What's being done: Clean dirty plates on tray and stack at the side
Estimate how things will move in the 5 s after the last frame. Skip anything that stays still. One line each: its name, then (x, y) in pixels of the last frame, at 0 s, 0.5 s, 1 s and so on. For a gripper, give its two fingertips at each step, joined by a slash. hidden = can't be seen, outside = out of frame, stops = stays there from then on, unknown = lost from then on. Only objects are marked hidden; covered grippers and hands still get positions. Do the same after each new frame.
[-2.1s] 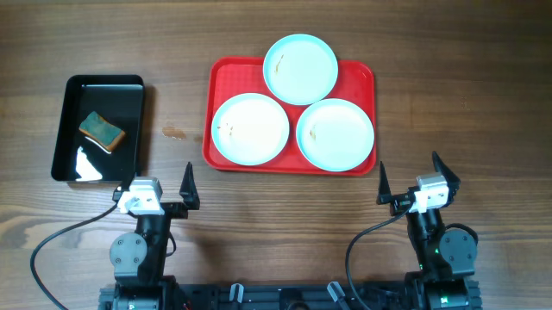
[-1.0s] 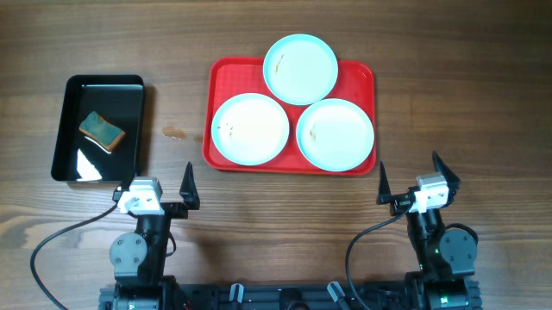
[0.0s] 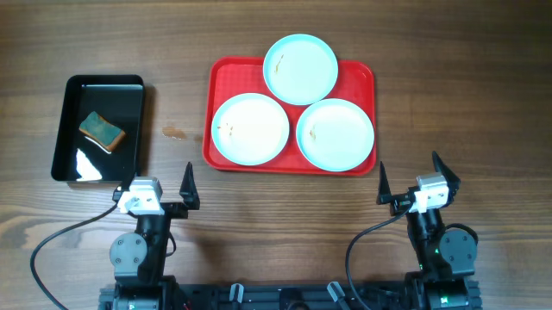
robot's left gripper: (142, 164)/(188, 165) (142, 164)/(188, 165) (142, 164)/(188, 165) (187, 163)/(225, 183) (220, 178)/(244, 219) (179, 148)/(218, 159) (156, 120)/(198, 112) (78, 137)/(110, 102) (74, 140)/(99, 106) (94, 148)/(111, 126) (102, 136)/(102, 136)

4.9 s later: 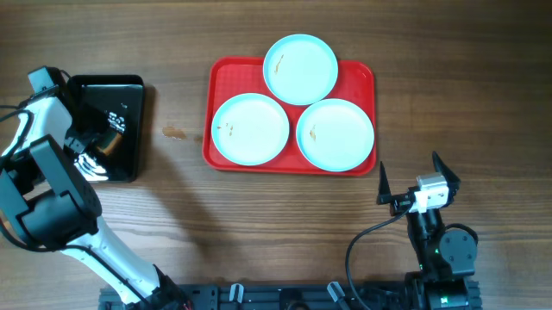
green and orange sponge: (101, 136) (100, 138) (101, 139) (100, 142) (101, 142) (102, 142) (102, 141) (103, 143) (103, 139) (85, 119) (91, 121)
robot's left gripper: (98, 140)/(105, 131) (90, 153)/(114, 123) (106, 142)/(106, 142) (91, 151)/(115, 120) (92, 136)/(98, 128) (86, 155)/(111, 125) (107, 145)/(108, 143) (95, 156)/(119, 125) (105, 139)/(105, 139) (84, 117)/(84, 117) (95, 119)/(95, 118)

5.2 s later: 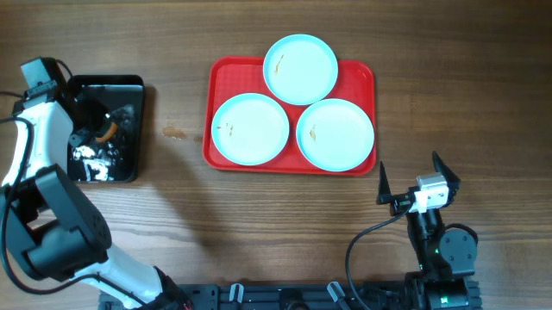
green and orange sponge: (100, 127) (100, 118) (100, 109) (94, 93) (104, 118) (84, 95) (67, 70) (97, 117) (50, 68) (65, 65) (101, 81)
robot's left gripper: (98, 123)/(98, 122) (78, 97)/(78, 97) (80, 79)/(81, 79) (111, 122)/(111, 122) (87, 97)/(87, 97) (62, 56)/(62, 56) (104, 126)/(104, 126) (88, 98)/(88, 98) (49, 61)/(53, 58) (84, 95)/(84, 94) (107, 95)/(107, 95)
robot's right gripper: (382, 163)/(431, 153) (382, 163)/(431, 153) (382, 163)/(431, 153) (382, 163)/(431, 153) (382, 163)/(431, 153) (382, 163)/(431, 153) (382, 163)/(431, 153) (382, 163)/(431, 153) (382, 163)/(431, 153) (355, 179)/(397, 153) (359, 203)/(387, 158)

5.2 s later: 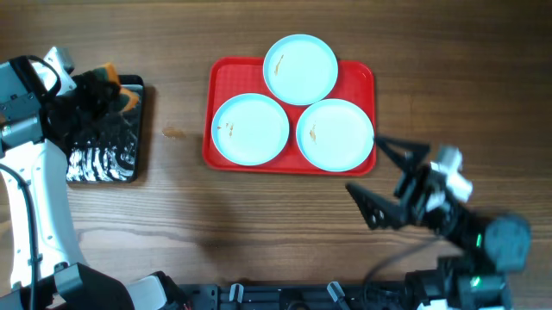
green and orange sponge: (116, 88) (175, 82) (235, 104) (243, 116) (241, 116) (241, 116) (241, 116) (243, 117) (246, 120) stops
robot's left gripper: (120, 86)/(120, 86) (179, 82)/(186, 79) (246, 105)/(246, 105) (244, 116)/(245, 116) (243, 115)/(244, 115) (243, 115)/(244, 115) (243, 115)/(244, 115) (241, 116)/(246, 115) (247, 122)/(261, 120) (248, 120)/(257, 118) (242, 121)/(256, 119)
robot's right gripper: (346, 177)/(371, 132) (309, 82)/(317, 82) (273, 107)/(288, 114) (286, 107)/(301, 112) (287, 102)/(302, 105) (279, 102)/(296, 104) (270, 112)/(288, 110) (282, 114)/(287, 114) stops

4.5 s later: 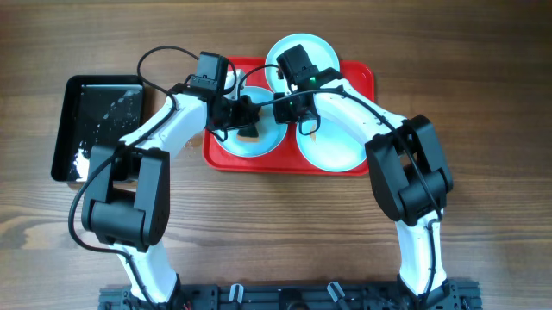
green and orange sponge: (249, 123) (249, 123) (250, 124) (259, 126) (255, 125) (239, 119) (228, 113) (243, 109) (252, 105) (239, 105) (234, 107)
robot's left gripper: (248, 120)/(257, 118) (242, 121)/(256, 119) (250, 120)/(250, 120) (263, 123)/(263, 123) (253, 122)/(253, 122) (228, 116)/(228, 116) (231, 107)/(231, 107) (258, 109)/(258, 109) (243, 101)/(243, 101) (215, 98)/(215, 98) (236, 101)/(236, 101)

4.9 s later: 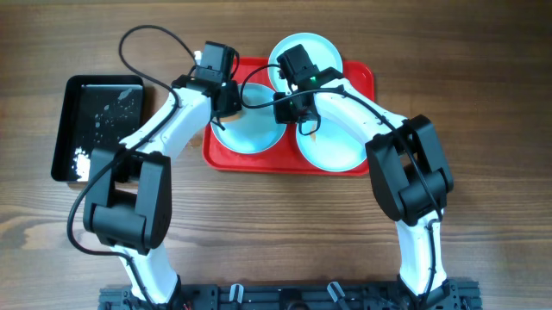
green and orange sponge: (229, 105) (250, 115) (230, 115) (216, 104) (208, 100) (214, 108) stops
light blue plate: (248, 118) (248, 118) (248, 118) (248, 120) (249, 122) (269, 86) (281, 61) (288, 49) (286, 66) (325, 79) (429, 62)
robot's left gripper: (224, 100)/(224, 100) (248, 111)/(248, 111) (222, 113)/(222, 113) (207, 105)/(207, 105) (201, 93)/(201, 93) (212, 103)/(212, 103) stops
robot's right gripper: (285, 116)/(286, 116) (285, 116)/(286, 116) (285, 116)/(286, 116) (283, 117)/(283, 117) (285, 117)/(286, 117) (310, 73)/(311, 73) (315, 50)/(315, 50) (315, 42)/(316, 42) (306, 72)/(306, 72) (379, 78)/(379, 78) (461, 87)/(461, 87)

